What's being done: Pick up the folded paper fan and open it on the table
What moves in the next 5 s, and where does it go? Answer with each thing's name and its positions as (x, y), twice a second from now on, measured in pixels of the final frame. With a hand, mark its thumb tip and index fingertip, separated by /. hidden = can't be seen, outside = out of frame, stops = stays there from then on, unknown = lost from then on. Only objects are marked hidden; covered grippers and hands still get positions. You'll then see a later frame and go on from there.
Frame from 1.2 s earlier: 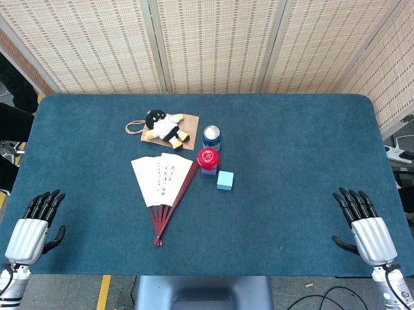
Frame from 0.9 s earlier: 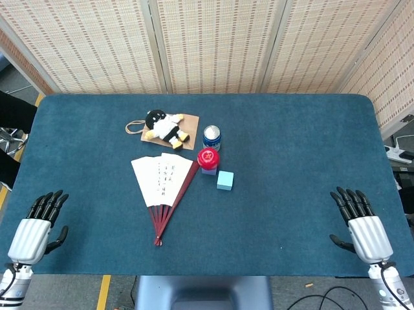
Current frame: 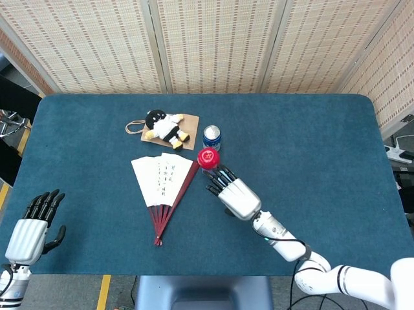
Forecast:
white paper folding fan with red ribs: (163, 187) (163, 187) (163, 187) (161, 186) (159, 184) (154, 182) (148, 186) (144, 184) (139, 185) (143, 179) (157, 163)
left robot hand: (63, 226)/(64, 194) (62, 225)/(62, 193) (60, 225)/(60, 192) (57, 224)/(56, 192) (54, 223)/(52, 191) (59, 222)/(59, 192) (83, 224)/(84, 195) (117, 219)/(115, 185) (132, 202)/(122, 171) (121, 193)/(115, 172) (102, 188)/(101, 176)
right robot hand: (226, 211)/(207, 187) (194, 201)/(180, 176) (177, 197)/(166, 171) (170, 196)/(160, 173) (163, 194)/(155, 174) (153, 189)/(144, 162) (147, 184)/(137, 151) (143, 182)/(134, 147) (138, 182)/(130, 149) (142, 179)/(135, 144) (162, 180)/(152, 144)

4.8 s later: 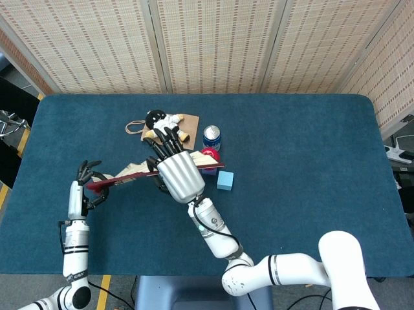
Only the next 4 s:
white paper folding fan with red ribs: (155, 169) (162, 150) (152, 163) (149, 178) (140, 197) (115, 201) (120, 213) (123, 208) (129, 206)
left robot hand: (107, 189)/(105, 178) (93, 187)/(91, 172) (85, 195)/(72, 167) (90, 203)/(75, 169) (81, 214)/(73, 177) (50, 216)/(43, 178) (59, 222)/(64, 183) (63, 204)/(69, 165) (29, 186)/(27, 153)
right robot hand: (154, 176)/(146, 140) (178, 188)/(166, 150) (186, 196)/(174, 163) (194, 202)/(179, 173) (216, 209)/(200, 185) (248, 215)/(230, 188) (267, 220)/(248, 184) (277, 222)/(257, 186) (280, 226)/(262, 189)

